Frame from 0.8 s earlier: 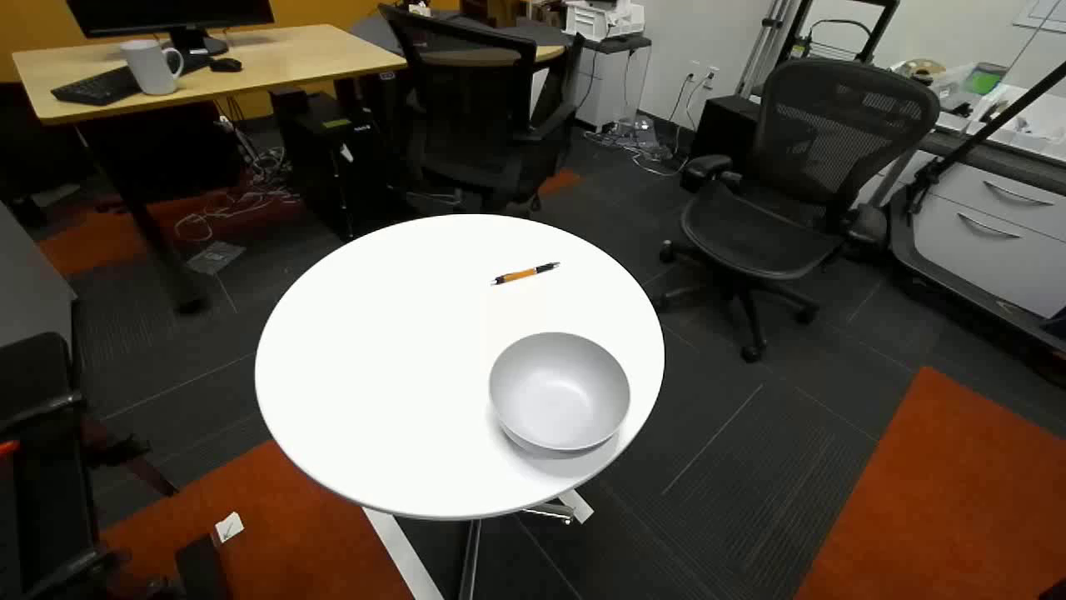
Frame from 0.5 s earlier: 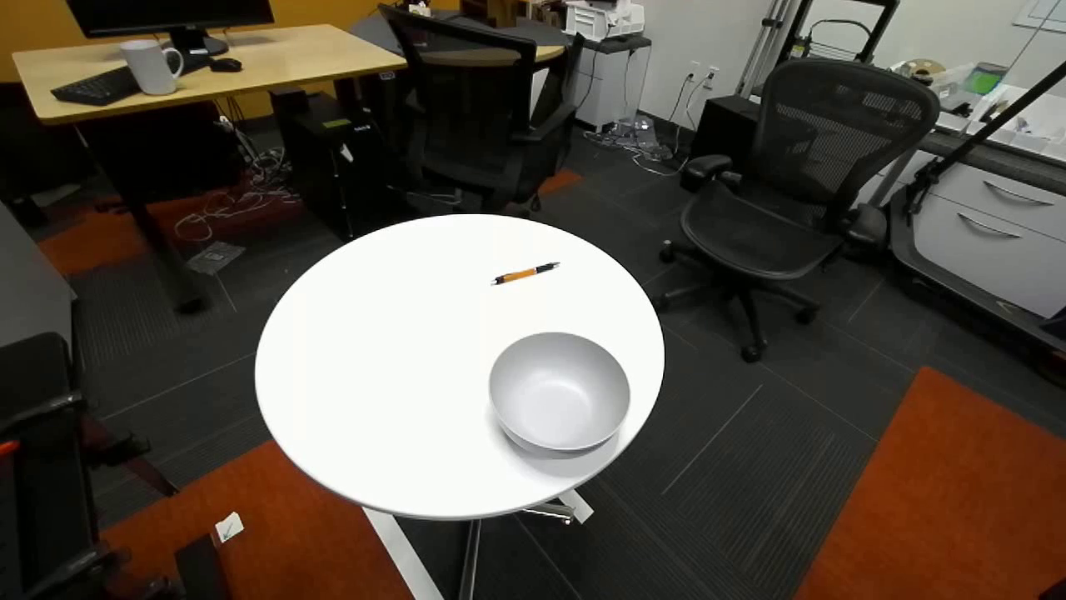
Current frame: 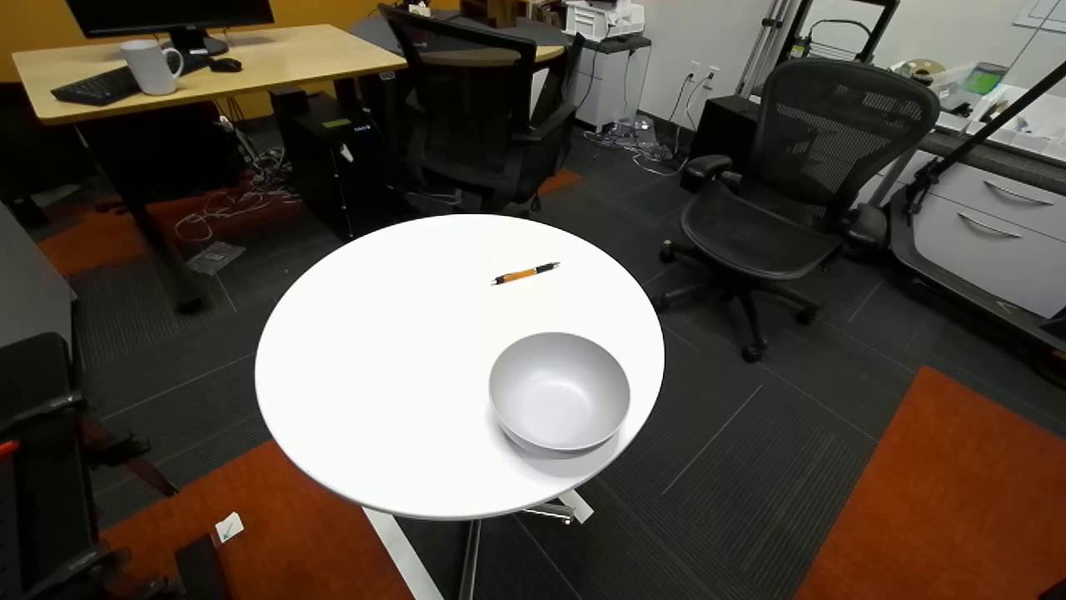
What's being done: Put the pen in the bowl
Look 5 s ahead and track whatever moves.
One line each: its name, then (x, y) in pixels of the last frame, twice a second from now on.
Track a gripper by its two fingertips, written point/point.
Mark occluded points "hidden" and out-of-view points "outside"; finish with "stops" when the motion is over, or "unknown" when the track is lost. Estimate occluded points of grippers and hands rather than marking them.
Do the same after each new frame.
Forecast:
gripper: outside (163, 37)/(145, 15) (367, 126)/(330, 98) (453, 152)/(411, 126) (459, 161)/(419, 138) (475, 204)/(442, 178) (511, 227)/(479, 200) (530, 236)/(500, 211) (537, 258)/(508, 233) (539, 272)/(512, 246) (538, 279)/(511, 254)

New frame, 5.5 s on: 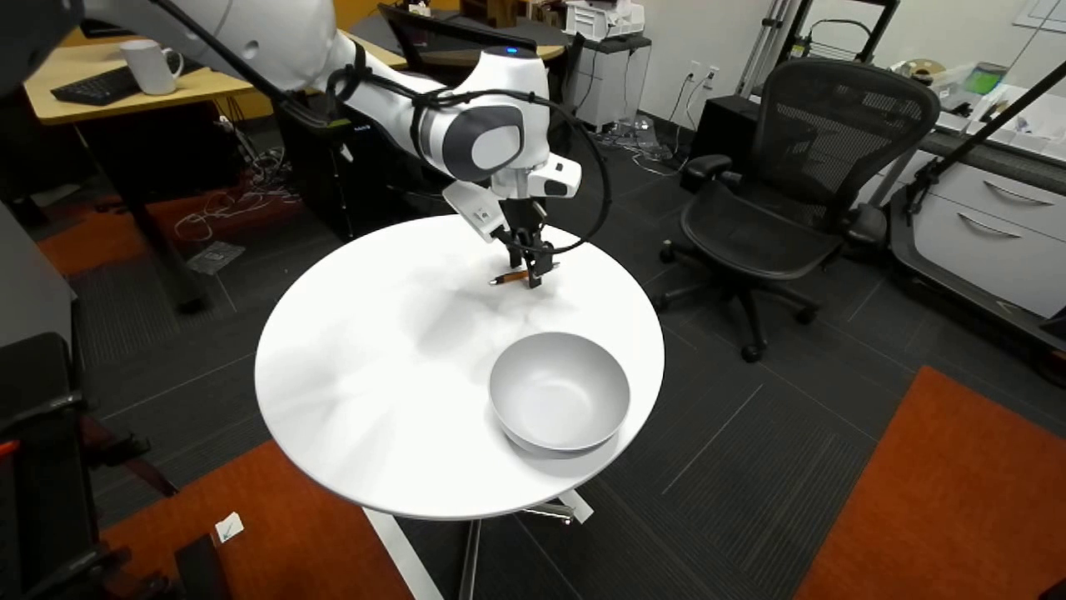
orange and black pen: (525, 273) (531, 254) (538, 235) (540, 225) (525, 251) (519, 279) (531, 310) (544, 339) (555, 368) (555, 399) (556, 398)
gripper: (536, 284)/(517, 266) (531, 279)/(527, 274) (544, 248)/(539, 244) (545, 222)/(540, 218) (523, 241)/(520, 236) (520, 286)/(521, 279) (535, 318)/(536, 310) (543, 345)/(545, 336) (555, 364)/(557, 356) (558, 380)/(564, 352) (554, 391)/(566, 337)

